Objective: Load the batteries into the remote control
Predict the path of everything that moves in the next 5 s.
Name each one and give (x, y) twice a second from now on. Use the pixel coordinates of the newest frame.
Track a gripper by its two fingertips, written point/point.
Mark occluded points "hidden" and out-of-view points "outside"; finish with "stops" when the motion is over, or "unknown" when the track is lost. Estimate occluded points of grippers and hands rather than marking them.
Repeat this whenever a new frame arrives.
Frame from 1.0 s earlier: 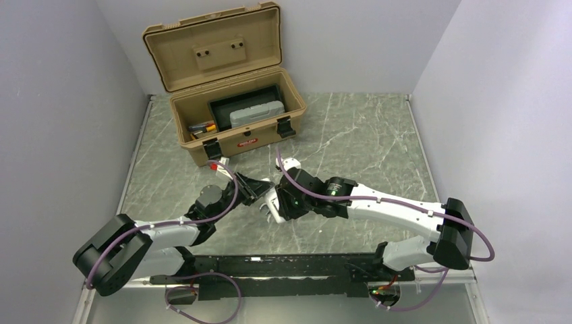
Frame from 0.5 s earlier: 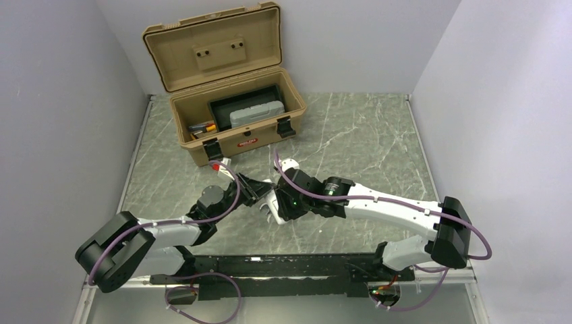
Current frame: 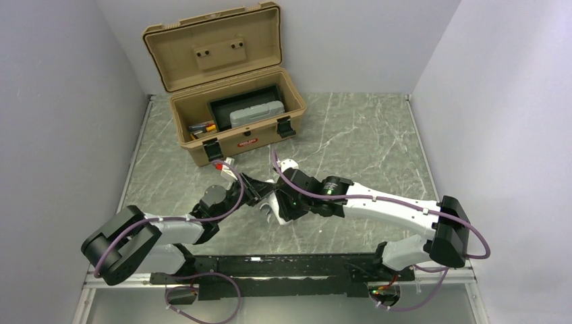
robot's right gripper: (281, 214)/(287, 211) (281, 214)/(289, 210) (278, 215)/(291, 208) (277, 203)/(295, 196) (289, 208)/(304, 202) (281, 215)/(291, 208) (279, 217)/(288, 212) stops

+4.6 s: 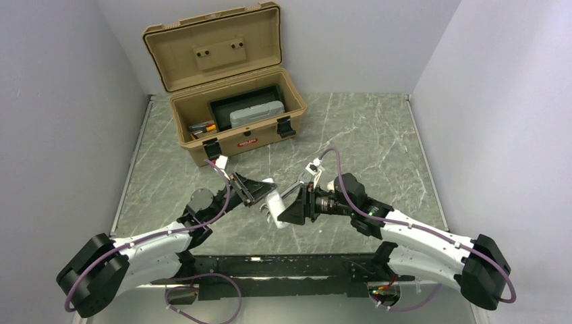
white remote control: (275, 203) (275, 203) (275, 203) (275, 203) (275, 204) (275, 204) (276, 204) (278, 201) (290, 194) hidden hidden
robot's left gripper: (275, 185)/(276, 184) (275, 185)/(276, 184) (275, 185)/(276, 184) (275, 185)/(276, 184) (275, 185)/(276, 184) (276, 186)/(277, 185) (276, 185)/(277, 184) (274, 187)/(276, 184) (258, 189)/(268, 184) (230, 192)/(249, 187) (223, 195)/(244, 190)
robot's right gripper: (278, 217)/(285, 213) (281, 217)/(286, 214) (282, 214)/(284, 213) (280, 215)/(285, 212) (279, 215)/(284, 212) (277, 214)/(281, 212) (277, 213)/(279, 212) (279, 209)/(281, 208) (291, 202)/(295, 202) (311, 214)/(317, 213) (315, 221)/(320, 218)

